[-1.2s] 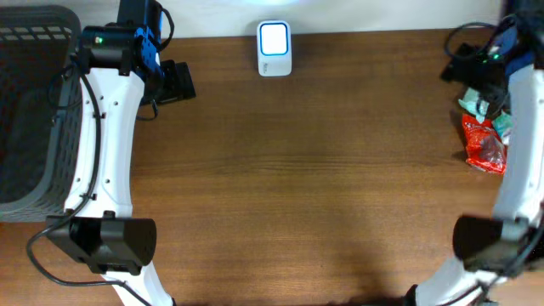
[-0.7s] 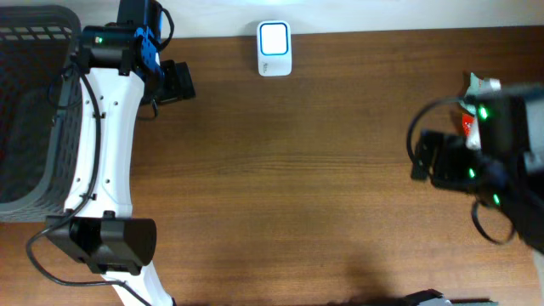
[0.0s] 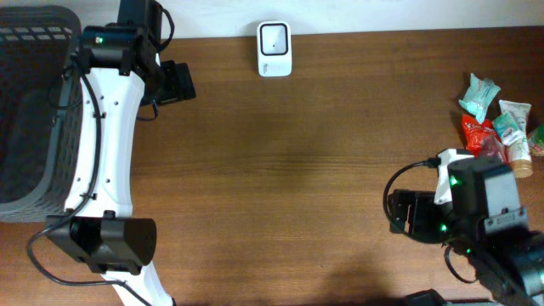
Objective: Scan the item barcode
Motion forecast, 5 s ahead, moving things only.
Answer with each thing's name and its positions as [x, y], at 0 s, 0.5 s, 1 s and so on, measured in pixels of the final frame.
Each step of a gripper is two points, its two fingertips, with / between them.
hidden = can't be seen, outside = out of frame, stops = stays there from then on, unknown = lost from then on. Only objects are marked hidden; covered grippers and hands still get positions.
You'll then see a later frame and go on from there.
robot's left gripper: [134, 101]/[181, 88] [134, 101]/[181, 88] [134, 101]/[181, 88] [134, 101]/[181, 88] [134, 101]/[181, 88] [134, 109]/[182, 96] [146, 107]/[197, 97] [126, 170]/[174, 154] [122, 198]/[168, 181] [126, 198]/[172, 187] [127, 189]/[173, 183]
robot's right gripper: [392, 202]/[443, 204] [389, 194]/[436, 188] [385, 183]/[430, 177] [381, 186]/[425, 181] stops

